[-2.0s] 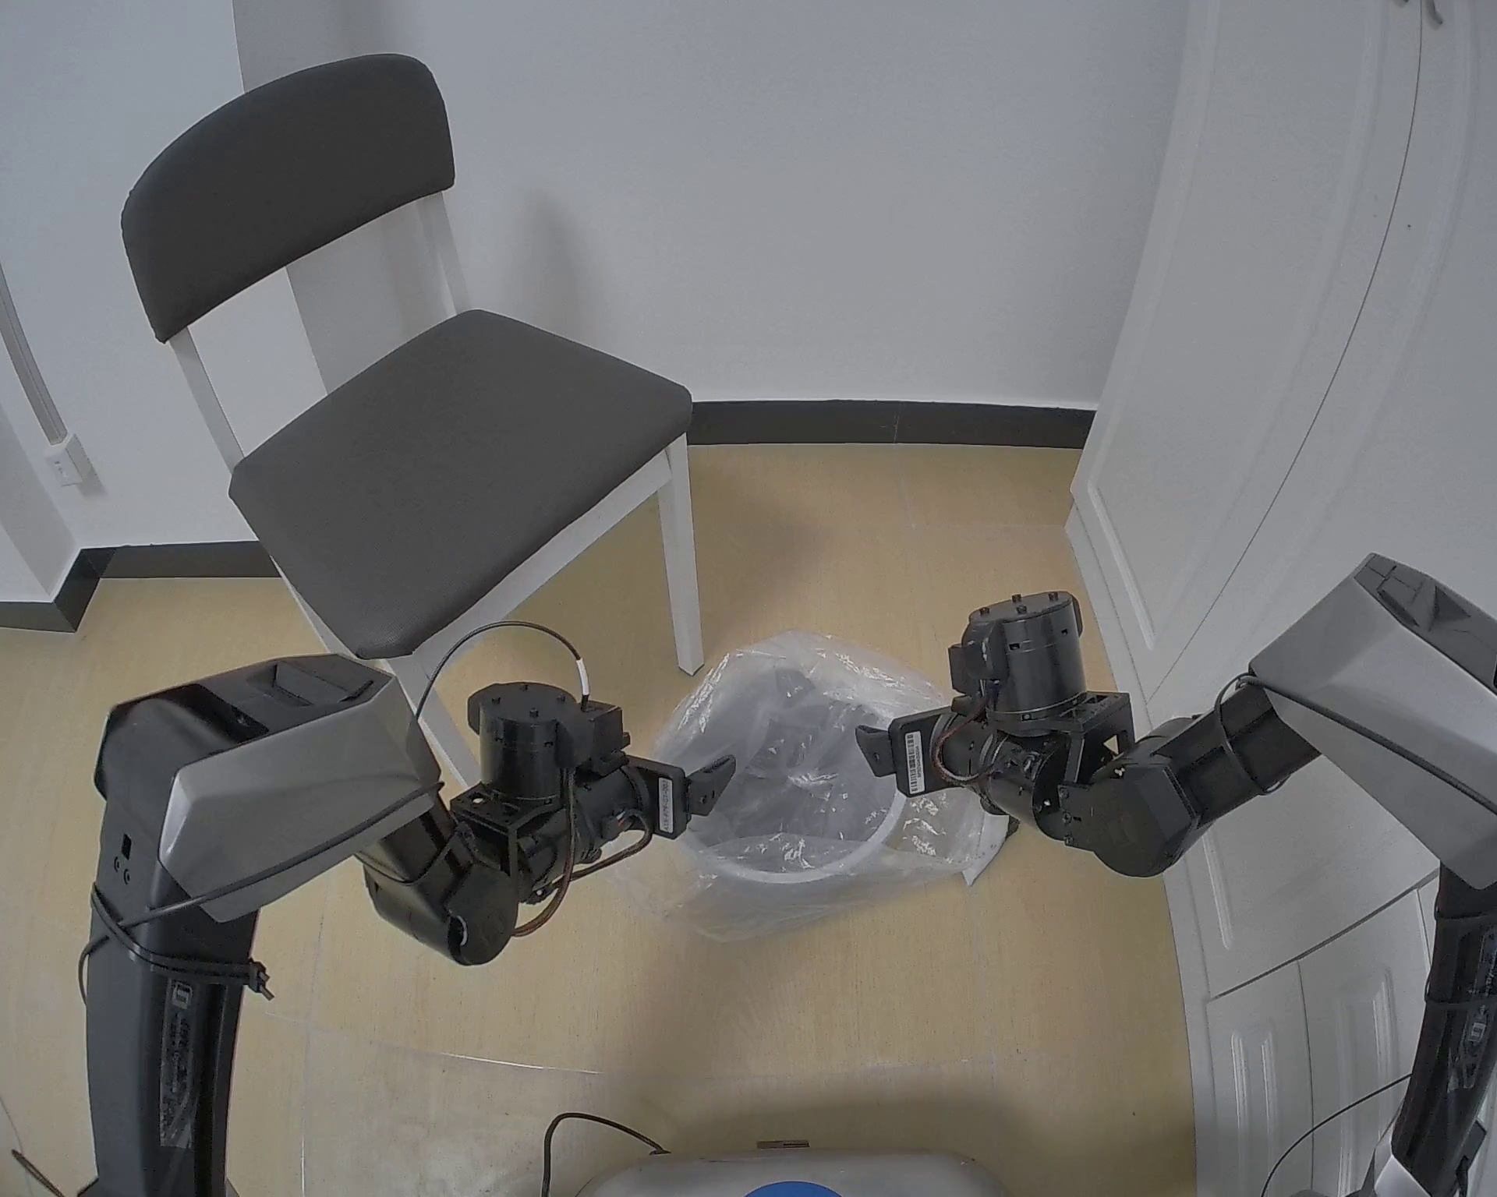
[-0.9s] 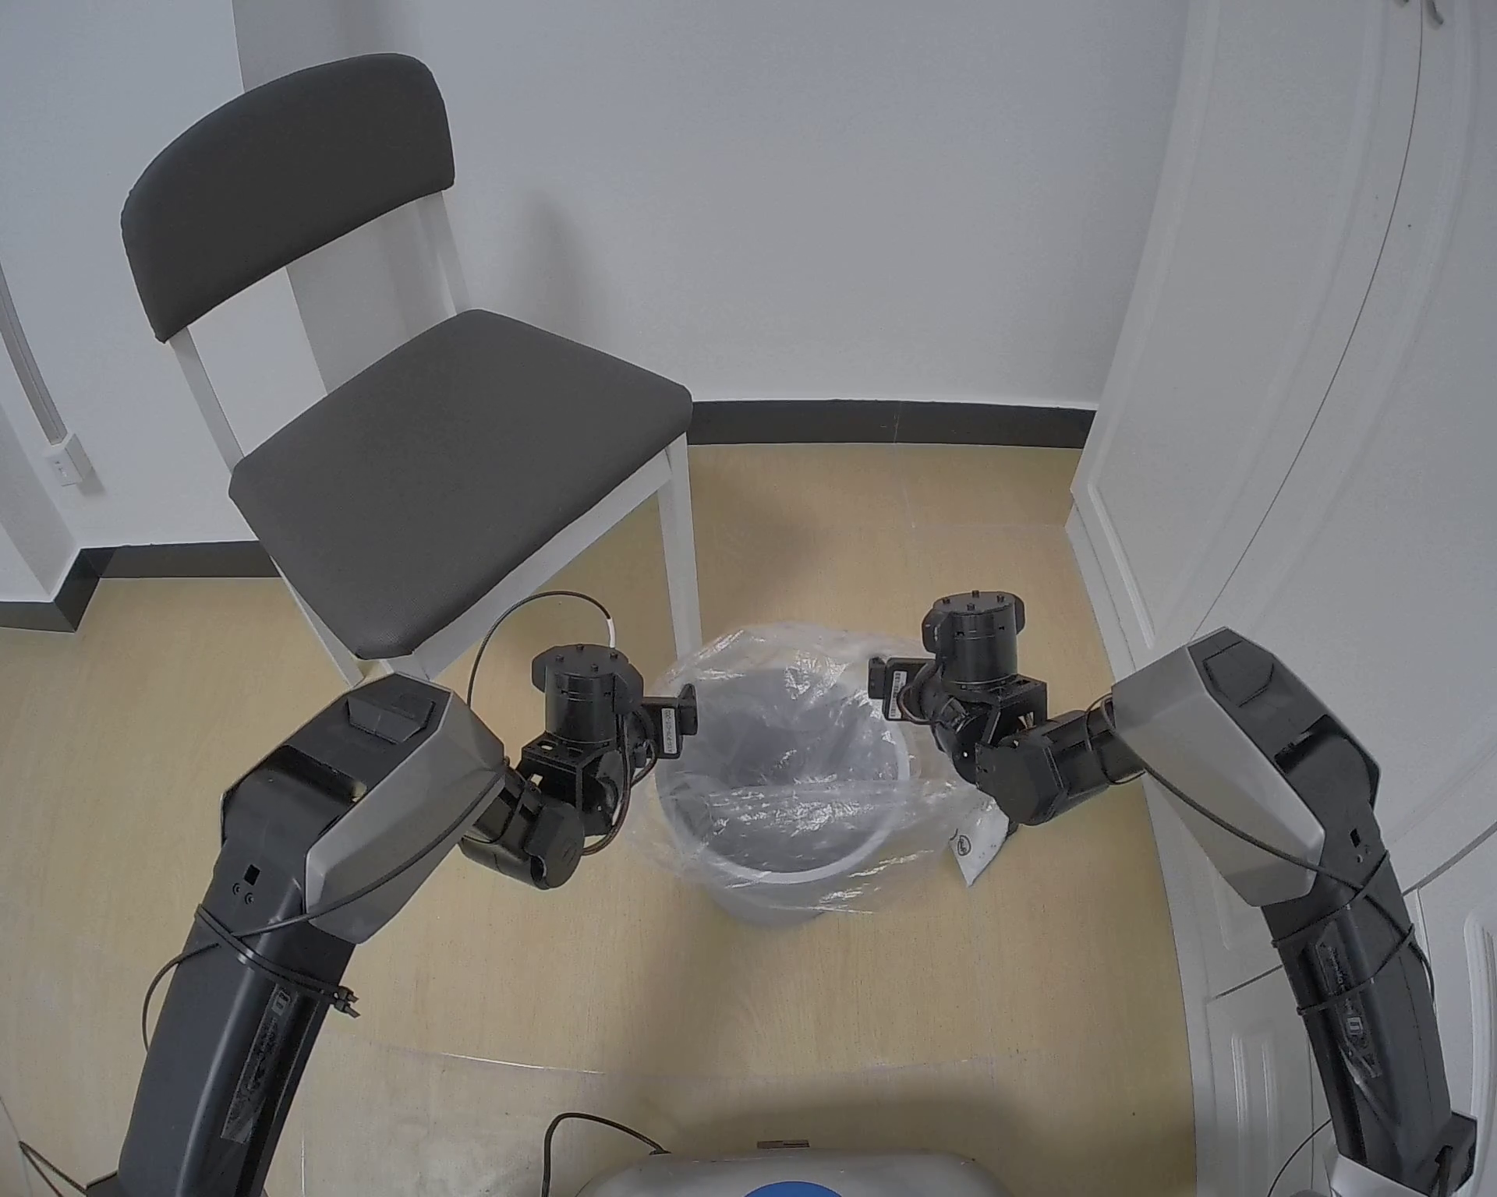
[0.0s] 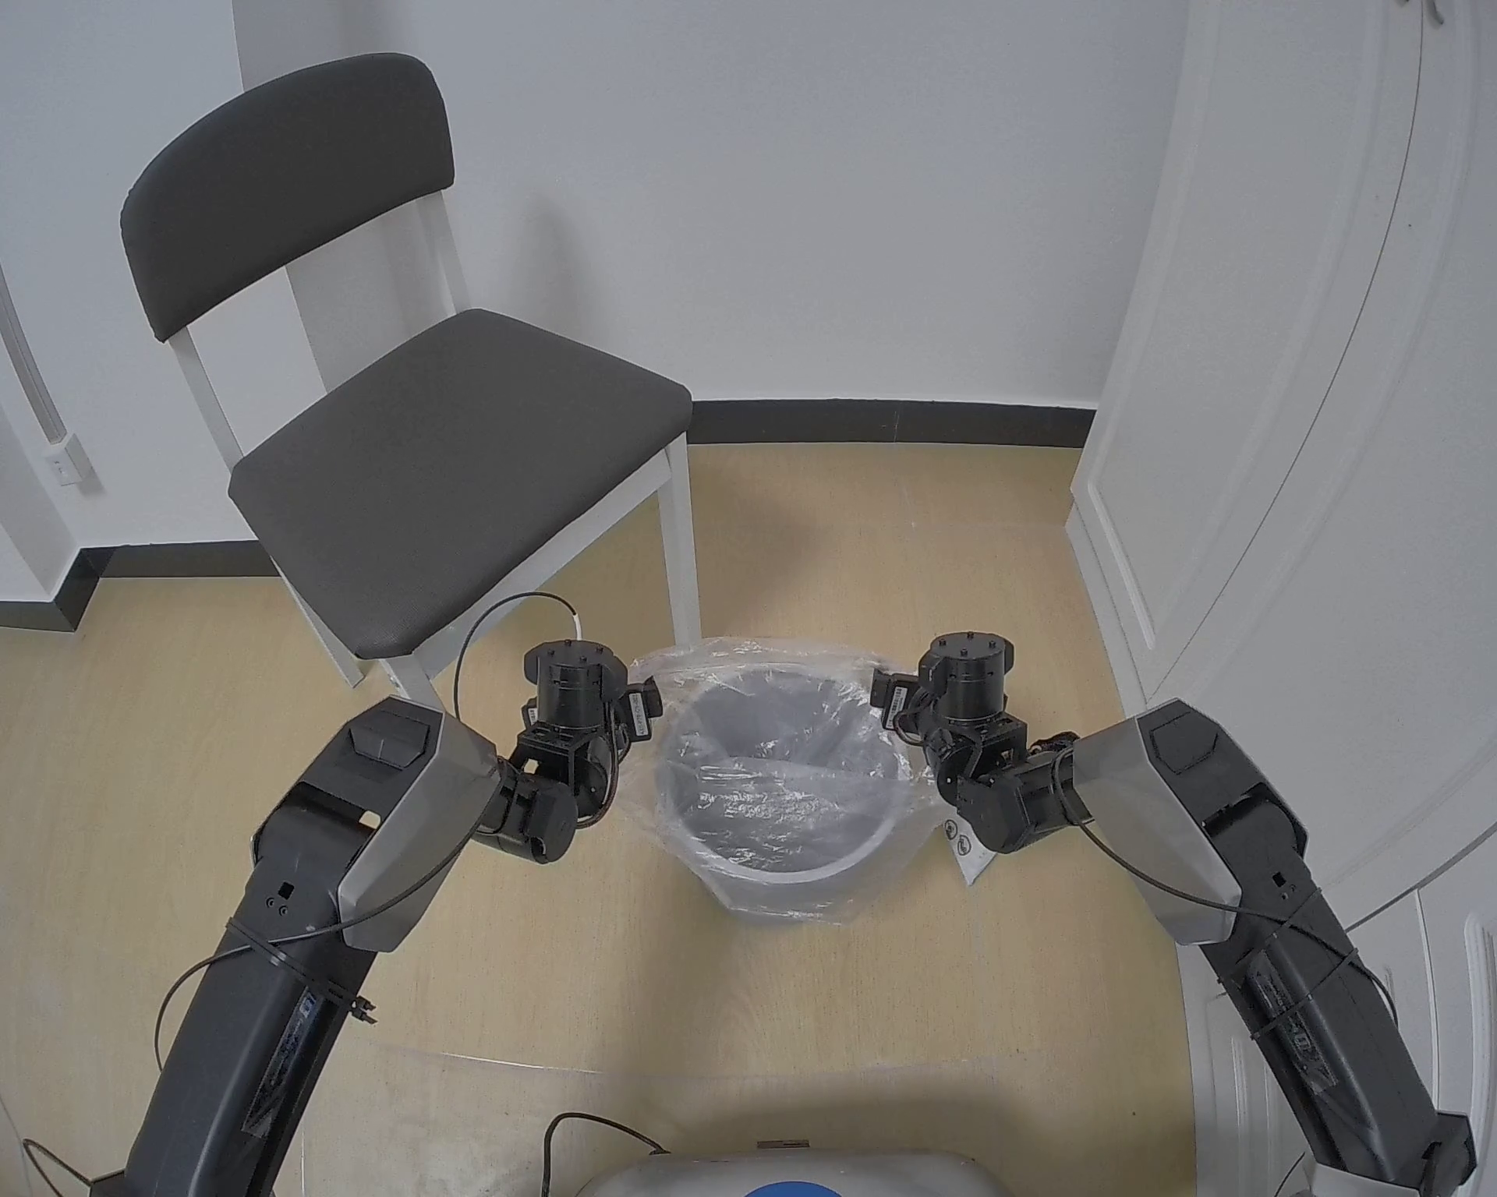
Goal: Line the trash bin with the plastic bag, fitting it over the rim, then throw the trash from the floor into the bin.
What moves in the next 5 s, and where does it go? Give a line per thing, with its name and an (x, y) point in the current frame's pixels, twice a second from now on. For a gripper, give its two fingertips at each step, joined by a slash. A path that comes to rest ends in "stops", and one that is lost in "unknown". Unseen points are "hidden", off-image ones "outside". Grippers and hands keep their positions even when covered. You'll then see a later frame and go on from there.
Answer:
clear plastic bag: (786, 776) (786, 771) (788, 774) (788, 771) (788, 771) (788, 779) (790, 780) (797, 783) (805, 791) stops
robot's left gripper: (553, 695)/(643, 681) (550, 699)/(644, 684) (538, 690)/(633, 673) (542, 692)/(637, 675) (552, 692)/(644, 675) (548, 714)/(635, 696) (544, 763)/(630, 744) (529, 766)/(618, 745) (539, 794)/(633, 775) (548, 816)/(642, 799) (556, 832)/(649, 818)
robot's right gripper: (885, 668)/(973, 681) (872, 687)/(966, 688) (904, 678)/(998, 676) (910, 669)/(1003, 668) (909, 655)/(1000, 655) (913, 681)/(999, 681) (919, 707)/(1003, 708) (939, 678)/(1026, 680) (946, 724)/(1037, 722) (950, 793)/(1040, 786) (950, 828)/(1039, 813)

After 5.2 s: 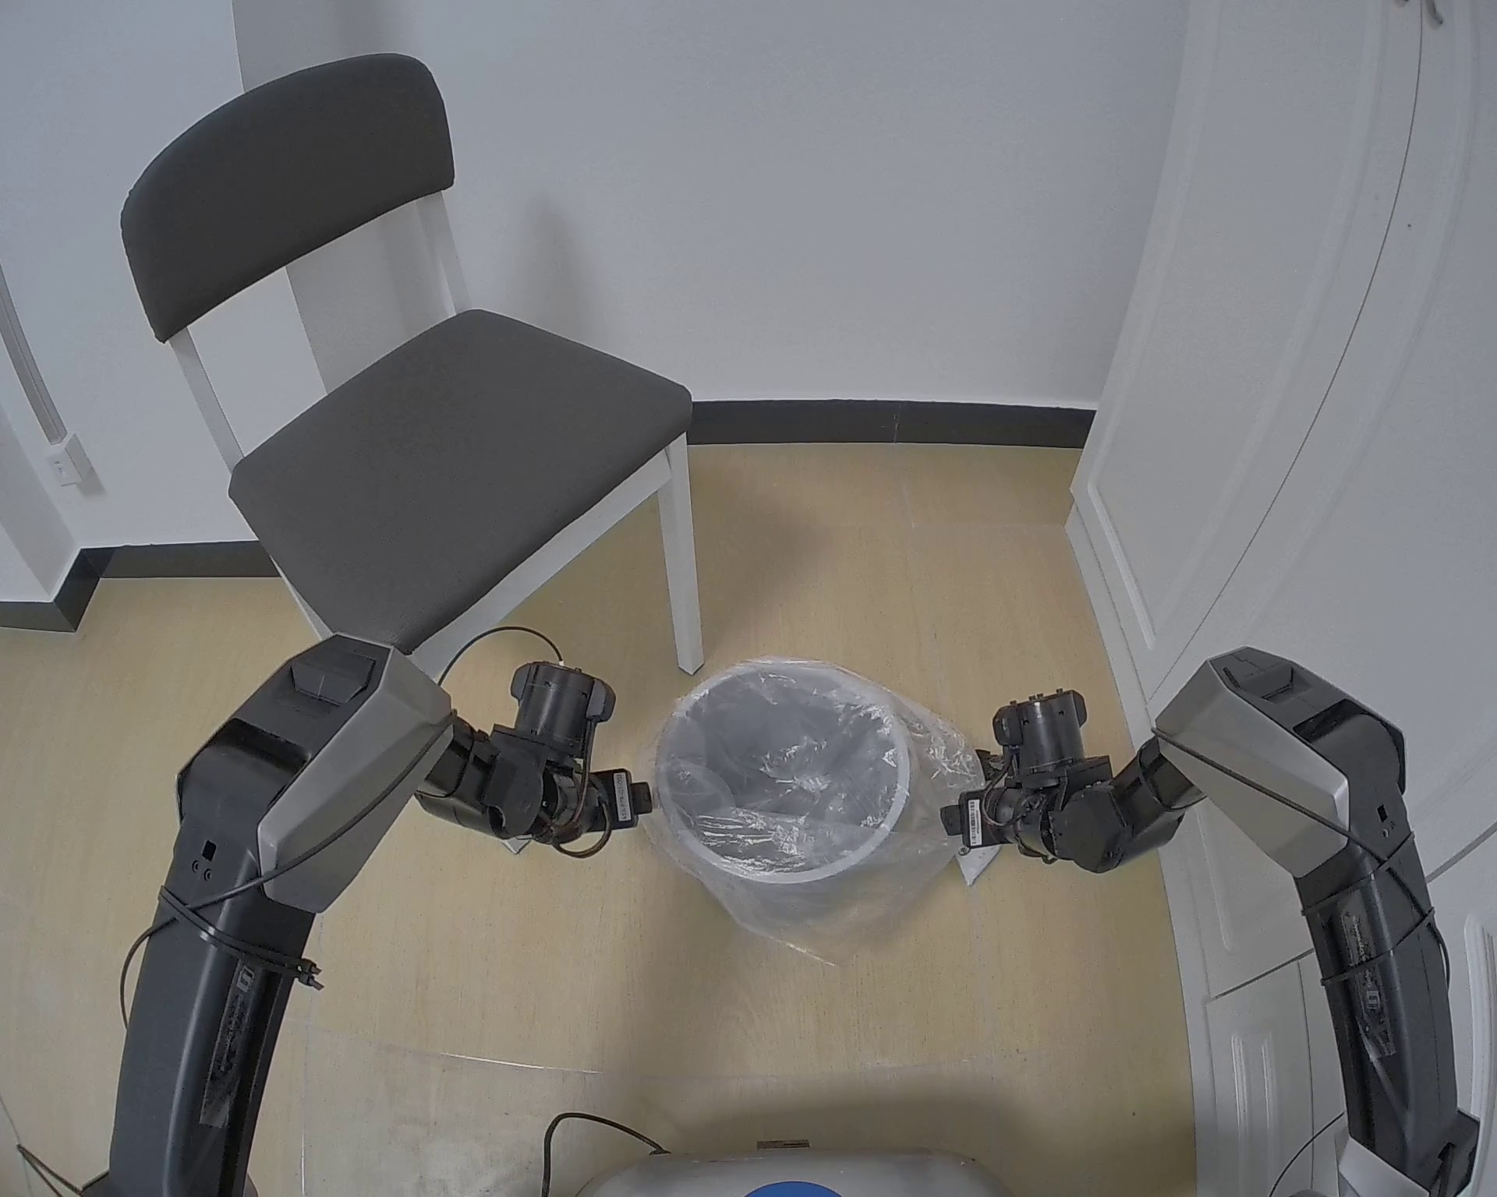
robot's left gripper: (551, 817)/(644, 806) (545, 806)/(634, 796) (549, 827)/(635, 821) (540, 819)/(628, 811) (512, 829)/(606, 822) (487, 809)/(592, 802) (430, 746)/(540, 746) (387, 735)/(494, 734) stops
robot's right gripper: (950, 813)/(1038, 799) (935, 792)/(1020, 777) (921, 832)/(1001, 814) (923, 798)/(1007, 786) (973, 789)/(1060, 787) (890, 763)/(994, 744) (754, 821)/(851, 761) (735, 865)/(822, 807) (730, 850)/(798, 815) (768, 849)/(772, 847) (712, 902)/(717, 899)

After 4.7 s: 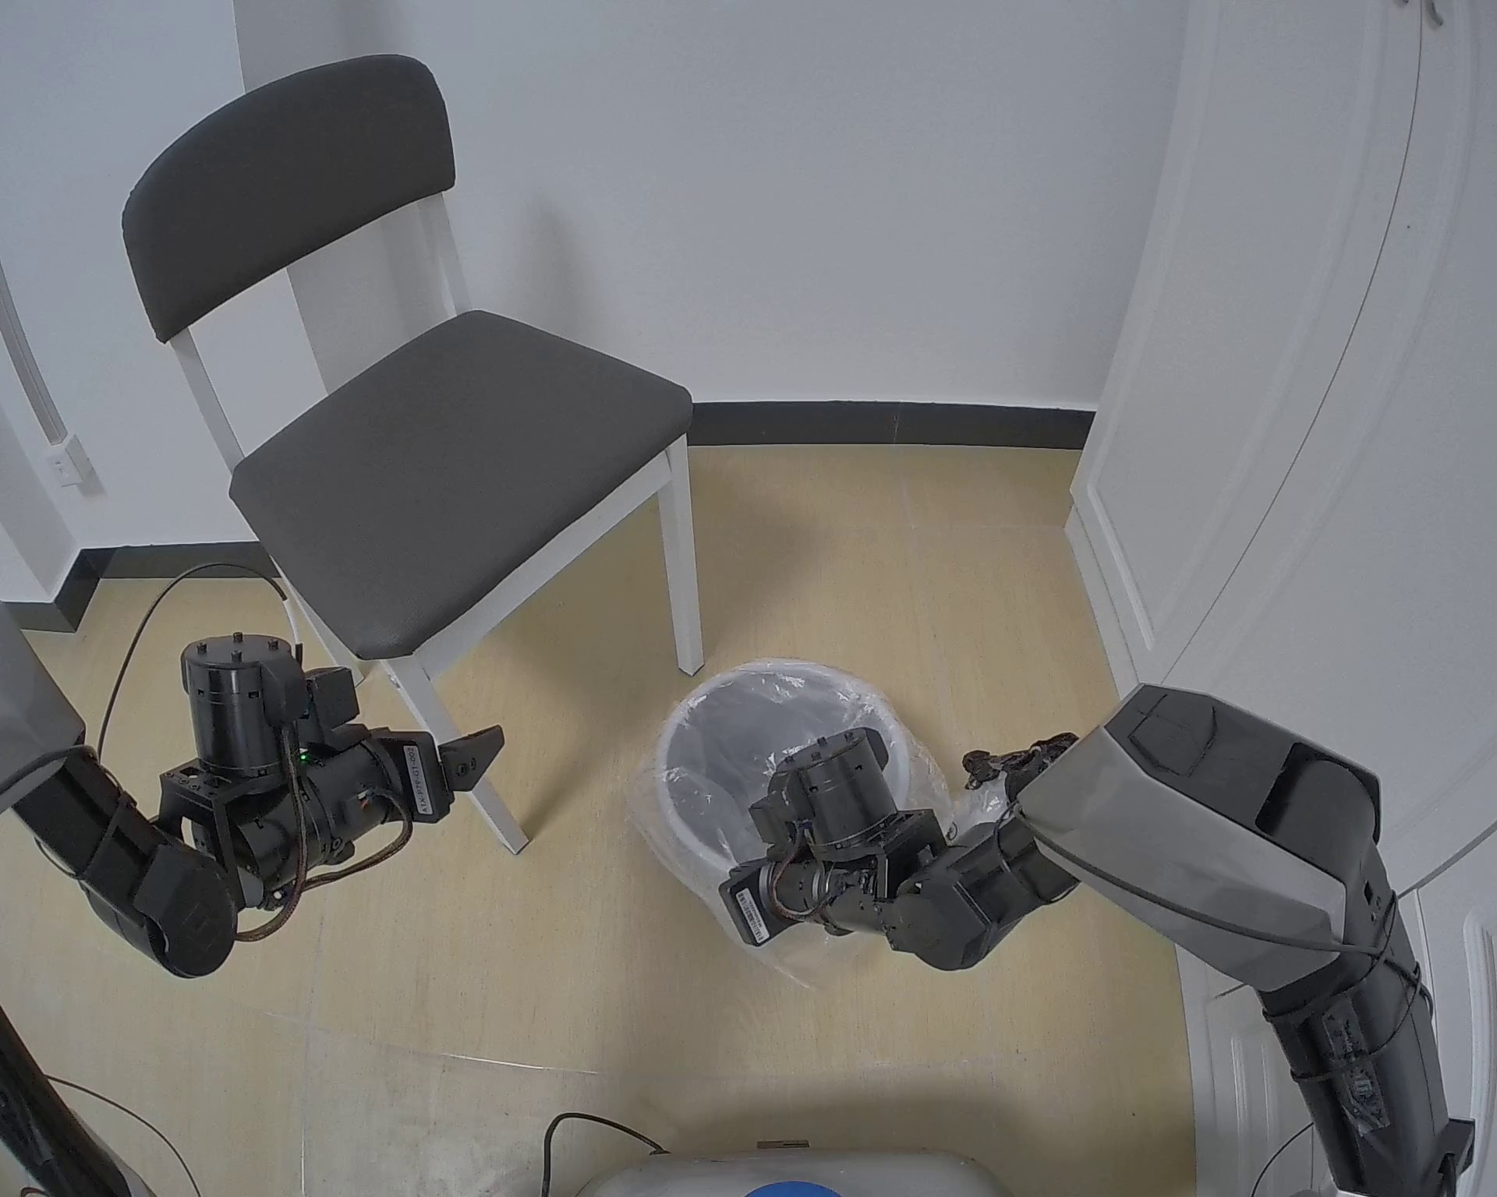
clear plastic bag: (791, 814) (791, 816) (793, 801) (798, 790) (805, 776) stops
round gray trash bin: (781, 788) (781, 788) (789, 776) (795, 769) (805, 760) stops
robot's left gripper: (389, 736)/(496, 736) (391, 739)/(498, 740) (392, 735)/(499, 736) (394, 734)/(501, 735) (396, 729)/(503, 729) (395, 730)/(501, 730) (397, 728)/(505, 730) (399, 730)/(506, 732) (406, 743)/(512, 746) (414, 758)/(518, 761) (413, 762)/(516, 764)
robot's right gripper: (739, 875)/(744, 872) (713, 909)/(718, 906) (746, 880)/(750, 877) (766, 873)/(771, 871) (746, 893)/(804, 860) (755, 939)/(845, 886) (843, 821)/(947, 780) (946, 715)/(1040, 697) (977, 736)/(1061, 720) (955, 781)/(1034, 758) (937, 803)/(1015, 777)

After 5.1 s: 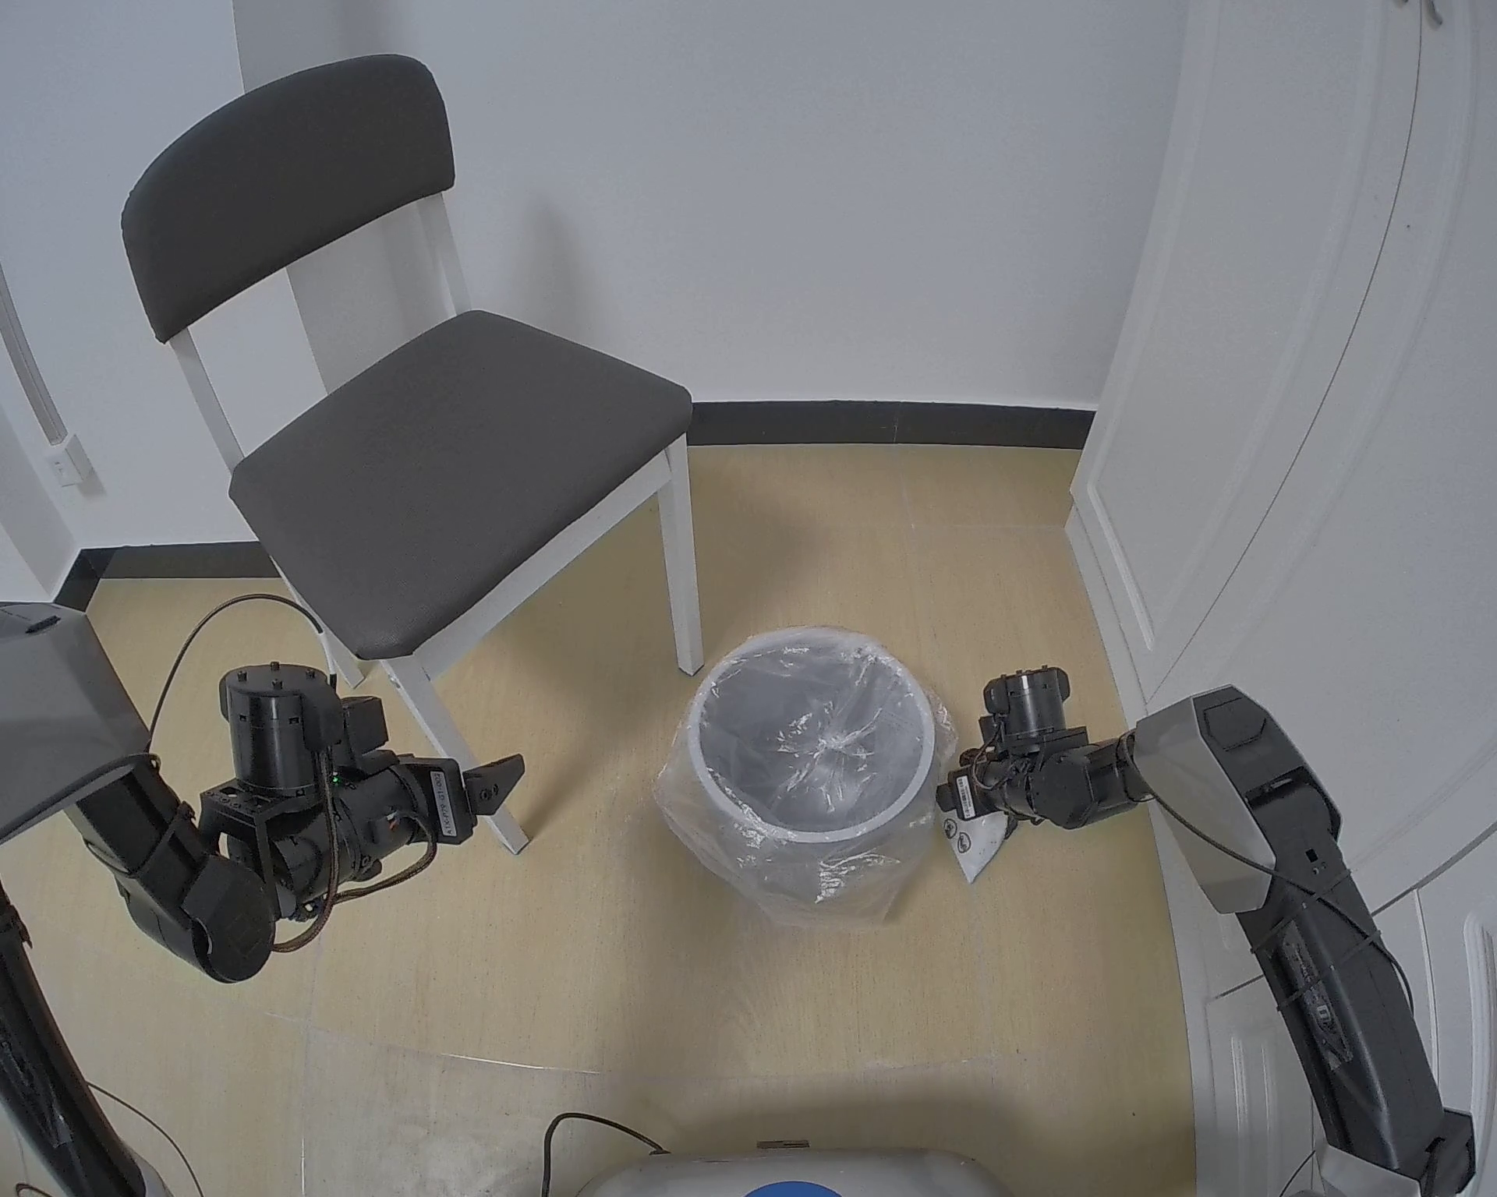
crumpled black plastic: (1018, 774) (1018, 774) (1018, 774) (1018, 774) (1018, 774) (1018, 774) (1018, 774) (1018, 774) (1022, 769) (1028, 744) (1020, 676)
white plastic wrapper: (980, 828) (980, 828) (980, 828) (980, 828) (980, 828) (980, 828) (980, 828) (980, 828) (986, 824) (1003, 800) (1025, 741)
robot's left gripper: (412, 762)/(516, 764) (411, 762)/(515, 764) (412, 753)/(515, 755) (417, 760)/(520, 763) (420, 761)/(523, 764) (422, 762)/(525, 765) (423, 758)/(525, 761) (423, 757)/(526, 761) (423, 758)/(526, 761) (412, 740)/(516, 744) (383, 704)/(493, 713)
robot's right gripper: (941, 791)/(1019, 766) (970, 758)/(1051, 734) (1006, 746)/(1088, 737) (996, 751)/(1075, 763) (992, 766)/(1068, 783) (988, 784)/(1061, 806) (988, 778)/(1061, 800) (986, 767)/(1058, 788) (1021, 781)/(1025, 782) (1031, 740)/(1036, 740) (1037, 680)/(1042, 677)

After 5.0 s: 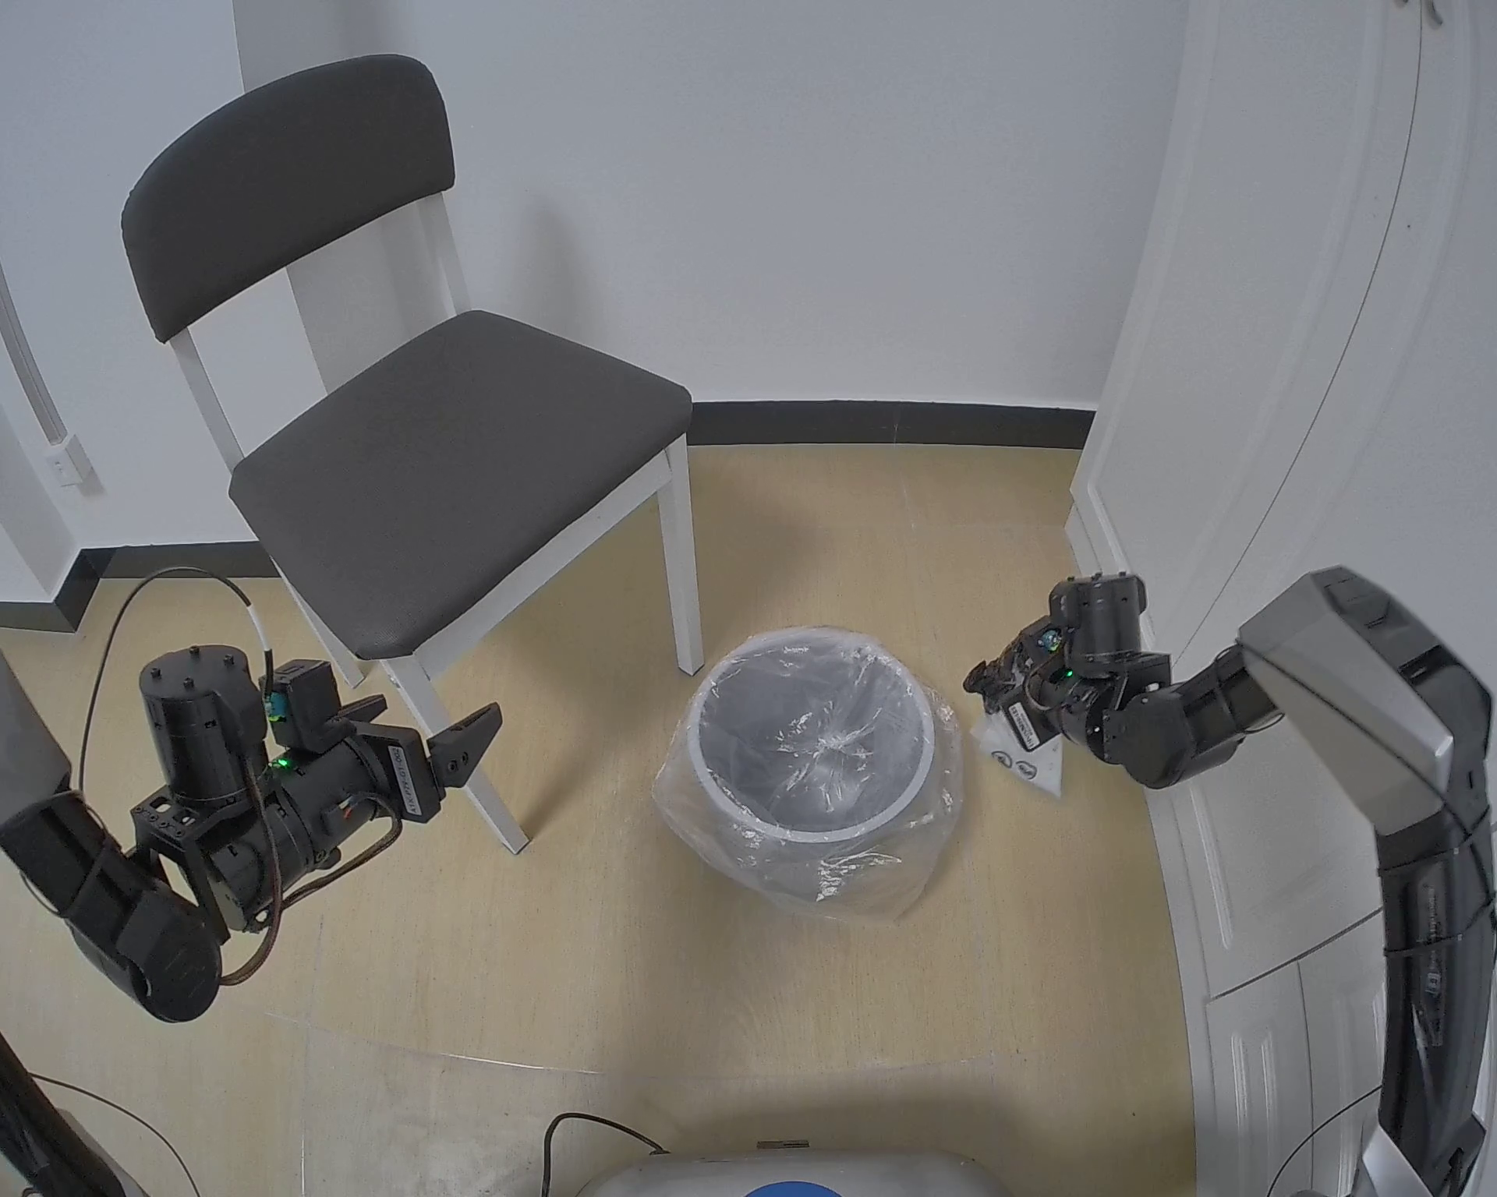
crumpled black plastic: (1020, 676) (1032, 568) (891, 601) (819, 675) (799, 698) (793, 708) (786, 718) (773, 731) (770, 742) (764, 743) (758, 743)
white plastic wrapper: (1025, 741) (1050, 627) (912, 657) (848, 719) (832, 740) (828, 751) (823, 762) (811, 772) stops
robot's left gripper: (383, 704)/(493, 713) (335, 646)/(448, 654) (284, 606)/(386, 616) (270, 595)/(371, 605) (280, 607)/(381, 617) (299, 631)/(402, 647) (305, 640)/(408, 657) (310, 645)/(412, 662) (310, 645)/(412, 663) (311, 646)/(413, 663) (320, 654)/(423, 673)
robot's right gripper: (1037, 680)/(1042, 677) (1056, 574)/(1057, 568) (914, 598)/(912, 591) (835, 676)/(833, 670) (801, 718)/(800, 713) (837, 742)/(835, 737) (804, 715)/(803, 710) (793, 729)/(792, 724) (803, 739)/(801, 728) (820, 781)/(801, 689) (822, 746)/(811, 647)

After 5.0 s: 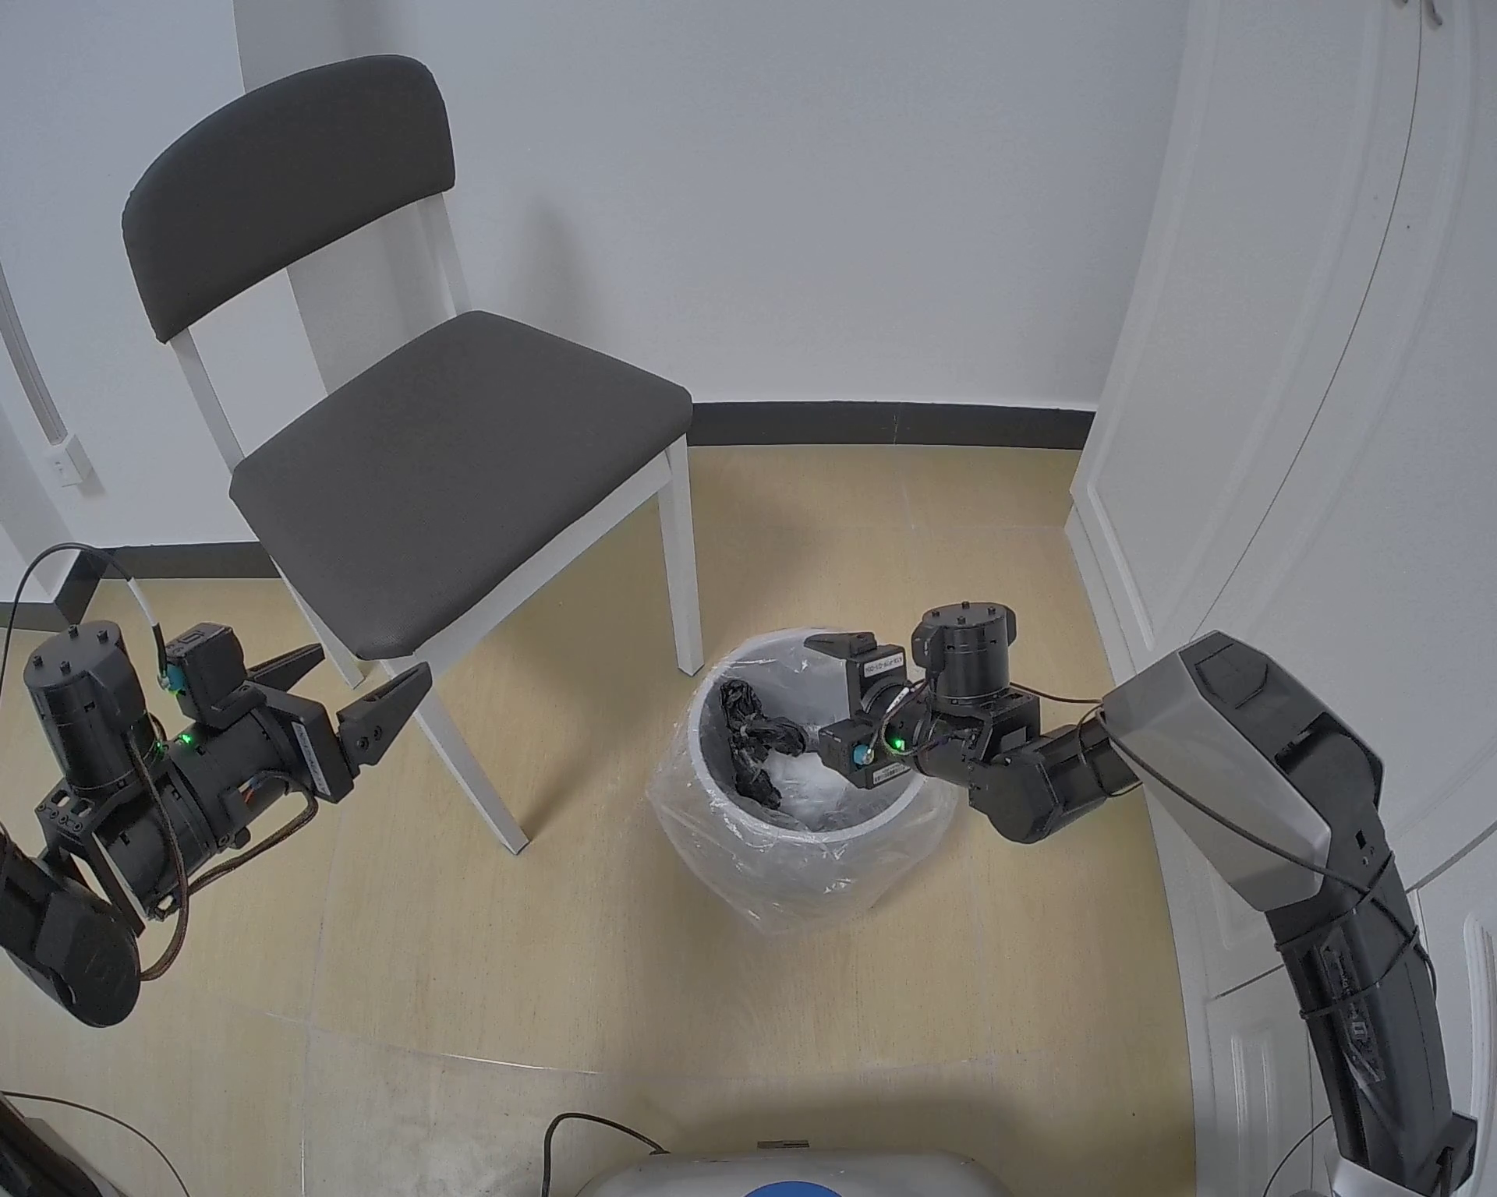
robot's left gripper: (320, 654)/(423, 673) (331, 665)/(435, 688) (362, 656)/(470, 687) (403, 625)/(521, 644) (341, 649)/(454, 655) (265, 655)/(377, 646) (198, 593)/(310, 574) (122, 557)/(229, 530) (43, 557)/(133, 528) outside/(1, 509) outside
robot's right gripper: (822, 746)/(811, 647) (859, 719)/(910, 620) (1027, 682)/(1128, 646) (1147, 609)/(1243, 627) (1187, 630)/(1282, 646) (1212, 644)/(1306, 660) (1266, 590)/(1362, 615) (1365, 522)/(1452, 569) (1476, 449)/outside outside outside

